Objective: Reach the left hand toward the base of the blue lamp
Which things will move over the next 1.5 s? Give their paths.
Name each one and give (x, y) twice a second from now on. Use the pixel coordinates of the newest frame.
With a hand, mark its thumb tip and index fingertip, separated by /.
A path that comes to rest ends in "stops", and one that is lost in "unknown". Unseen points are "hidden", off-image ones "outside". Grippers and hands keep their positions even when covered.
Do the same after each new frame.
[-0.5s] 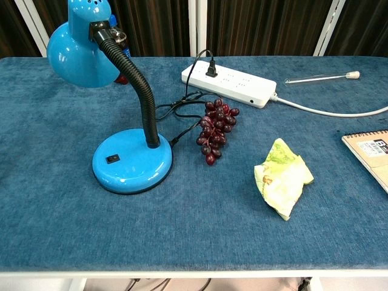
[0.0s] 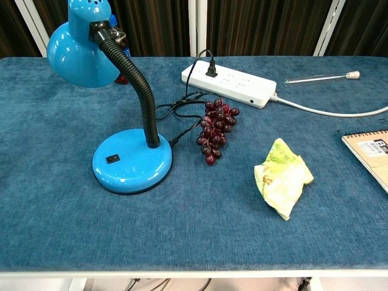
robot hand: outside outside (49, 176)/(92, 129) (64, 192)/(107, 148)

